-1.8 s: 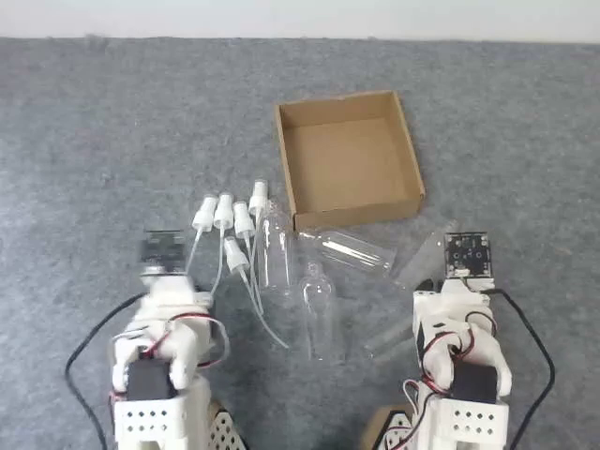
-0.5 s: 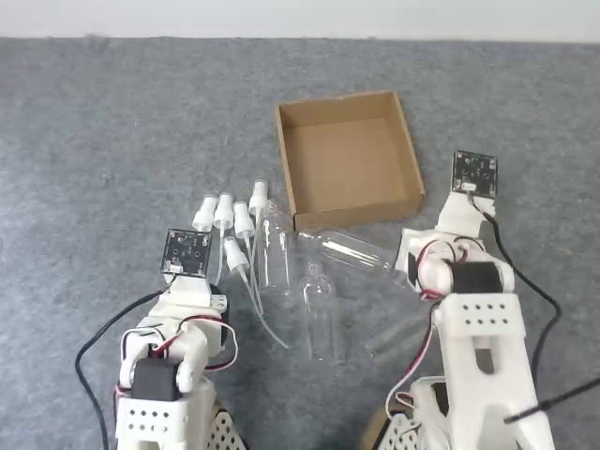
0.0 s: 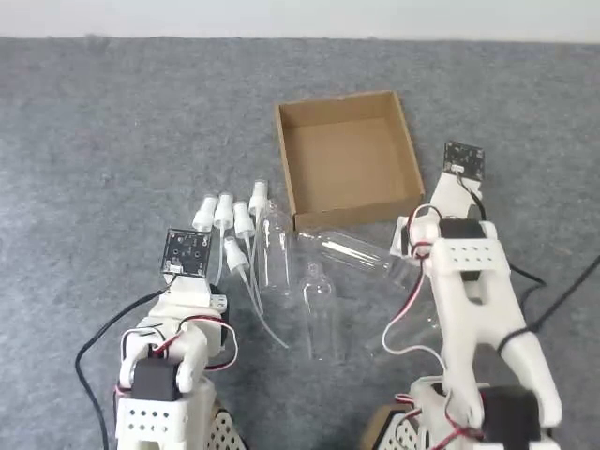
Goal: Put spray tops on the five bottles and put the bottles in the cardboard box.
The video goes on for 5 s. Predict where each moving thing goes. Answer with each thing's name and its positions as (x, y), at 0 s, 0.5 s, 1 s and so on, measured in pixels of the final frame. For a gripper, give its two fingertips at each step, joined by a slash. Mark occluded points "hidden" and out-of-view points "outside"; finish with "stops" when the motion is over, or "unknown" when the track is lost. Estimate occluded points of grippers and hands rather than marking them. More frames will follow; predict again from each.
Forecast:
clear plastic bottle: (425, 257) (445, 248) (490, 239) (519, 240) stops
clear plastic bottle: (406, 333) (405, 329) (397, 311) (391, 301) stops
white spray top with tube: (197, 236) (197, 236) (197, 236) (197, 236) (197, 236) (197, 236) (197, 236) (197, 236) (197, 236) (190, 236) (185, 239)
left gripper: (193, 270)/(203, 272) (193, 270)/(203, 272) (193, 270)/(203, 272) (193, 270)/(203, 272) (193, 270)/(203, 272) (150, 253)/(176, 261) (128, 229)/(165, 237) (148, 215)/(186, 219) (175, 206)/(211, 205) (183, 207)/(208, 207) (184, 209)/(201, 211)
right gripper: (412, 249)/(442, 259) (437, 239)/(461, 253) (479, 234)/(505, 243) (507, 243)/(533, 236) (511, 249)/(536, 234) (511, 249)/(536, 234) (511, 249)/(536, 234) (511, 249)/(536, 234) (511, 249)/(536, 234) (511, 249)/(536, 234) (505, 252)/(531, 237)

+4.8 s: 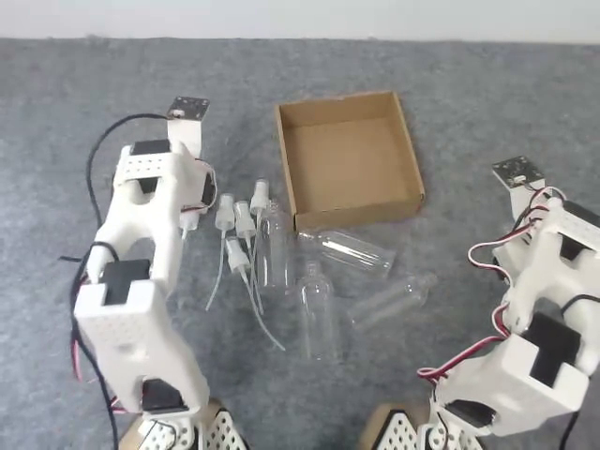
clear plastic bottle: (523, 242) hidden hidden hidden hidden hidden (276, 238) (259, 244) (260, 244) (266, 240) (271, 237)
white spray top with tube: (186, 236) (184, 244) (183, 252) (181, 253) (175, 229) (170, 204) (150, 159) (161, 134) (193, 164) (229, 189) (248, 201)
left gripper: (186, 208)/(202, 210) (182, 209)/(199, 211) (179, 211)/(196, 213) (174, 207)/(192, 208) (160, 181)/(185, 179) (146, 155)/(178, 150) (115, 120)/(147, 105) (117, 90)/(145, 71) (159, 124)/(187, 110) (201, 153)/(229, 144) (223, 168)/(251, 162)
right gripper: (511, 249)/(536, 234) (497, 257)/(522, 240) (483, 264)/(508, 245) (459, 263)/(485, 242) (396, 225)/(428, 204) (334, 188)/(371, 167) (256, 247)/(286, 215) (233, 259)/(264, 221) (237, 258)/(266, 220) (243, 253)/(269, 211) (248, 250)/(270, 207)

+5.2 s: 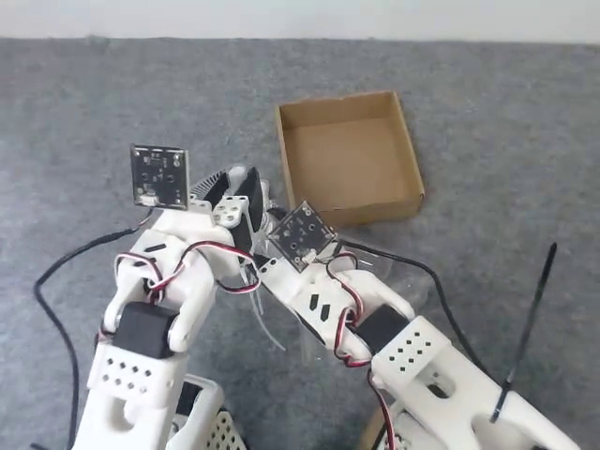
clear plastic bottle: (272, 236) (272, 235) (274, 230) (286, 205) (281, 180) (271, 169) (289, 133) (305, 106) (309, 110) (313, 113) (315, 114)
white spray top with tube: (250, 204) (256, 206) (261, 199) (278, 169) (276, 141) (267, 131) (289, 100) (306, 76) (311, 81) (315, 86) (320, 85)
left gripper: (226, 171)/(254, 167) (233, 171)/(262, 169) (231, 158)/(275, 162) (200, 167)/(256, 172) (197, 192)/(259, 202) (223, 210)/(289, 231) (202, 203)/(264, 213) (185, 196)/(244, 199) (184, 193)/(243, 196) stops
right gripper: (249, 250)/(270, 208) (251, 247)/(273, 202) (253, 241)/(279, 195) (260, 200)/(297, 169) (253, 168)/(296, 147) (242, 157)/(286, 140) (264, 118)/(305, 106) (283, 88)/(320, 81) (287, 93)/(324, 86) (292, 98)/(327, 91) (295, 99)/(330, 92)

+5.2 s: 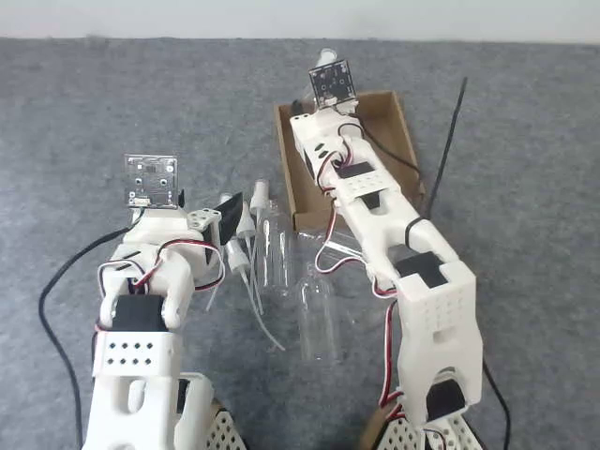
clear plastic bottle: (391, 301) (391, 301) (391, 301) (391, 301) (391, 301) (391, 301) (391, 301) (391, 301) (393, 303) (414, 305) (481, 281)
right gripper: (295, 100)/(331, 93) (292, 101)/(328, 94) (292, 101)/(350, 86) (288, 98)/(344, 82) (284, 69)/(345, 54) (309, 60)/(376, 50) (359, 131)/(419, 122) (379, 227)/(429, 223) (379, 283)/(411, 297) (407, 287)/(425, 308) (470, 270)/(494, 283)

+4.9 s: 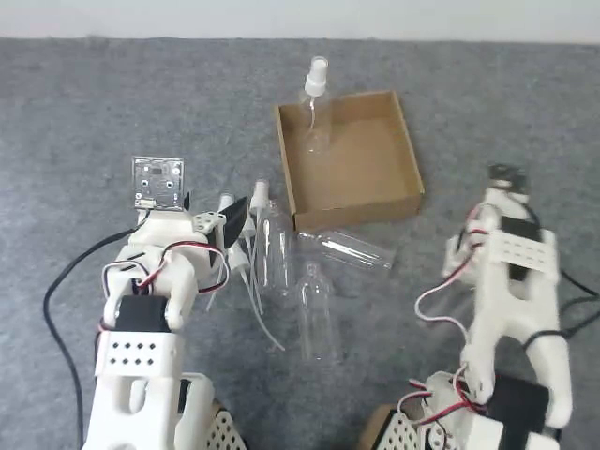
clear plastic bottle: (472, 287) (520, 259) hidden hidden hidden hidden hidden hidden hidden hidden hidden
white spray top with tube: (222, 235) (222, 235) (222, 235) (222, 235) (222, 235) (222, 235) (222, 235) (203, 241) (200, 247) (197, 253) (194, 252)
left gripper: (189, 192)/(247, 196) (189, 192)/(247, 196) (189, 192)/(247, 196) (189, 192)/(247, 196) (184, 193)/(238, 196) (178, 195)/(227, 195) (193, 204)/(225, 204) (202, 212)/(220, 214) (200, 216)/(218, 218) (197, 220)/(216, 222) (193, 215)/(212, 217)
right gripper: (461, 274)/(484, 290) (507, 255)/(533, 256) (506, 260)/(532, 245) (499, 268)/(522, 247) (501, 269)/(523, 246) (505, 267)/(527, 245) (504, 267)/(527, 245) (504, 267)/(527, 245) (505, 270)/(528, 247) (506, 273)/(529, 249) (505, 260)/(529, 239)

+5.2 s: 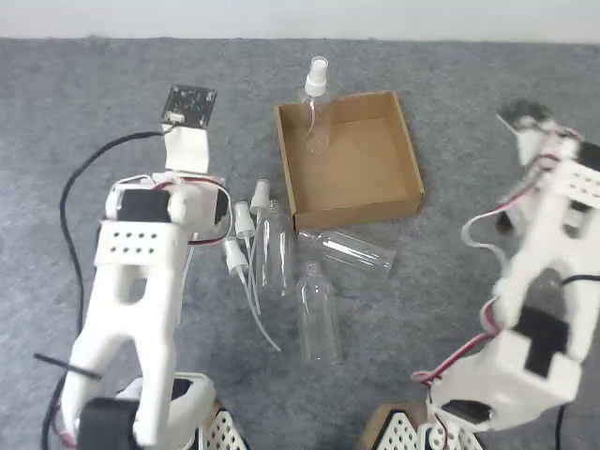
clear plastic bottle: hidden hidden (291, 251) (282, 254) (275, 256) (273, 254) (268, 245) (268, 239) (270, 238) (277, 239) (277, 238)
white spray top with tube: (192, 242) (183, 173) (159, 178) (174, 173) (190, 170) (206, 177) (211, 181) (221, 183) (236, 191) (248, 200) (247, 200)
left gripper: (190, 199)/(209, 201) (157, 135)/(188, 126) (115, 146)/(142, 127) (133, 142)/(160, 124) (152, 140)/(179, 123) (172, 147)/(199, 132) (179, 150)/(205, 135) (192, 155)/(218, 139) (212, 160)/(238, 152) (225, 169)/(253, 164) (221, 165)/(251, 160)
right gripper: (501, 231)/(527, 214) (328, 220)/(361, 202) (272, 262)/(295, 228) (264, 268)/(288, 231) (257, 271)/(281, 234) (250, 264)/(278, 228) (241, 248)/(272, 214) (235, 240)/(265, 204) (237, 243)/(263, 202) (247, 244)/(270, 202) (247, 239)/(273, 201)

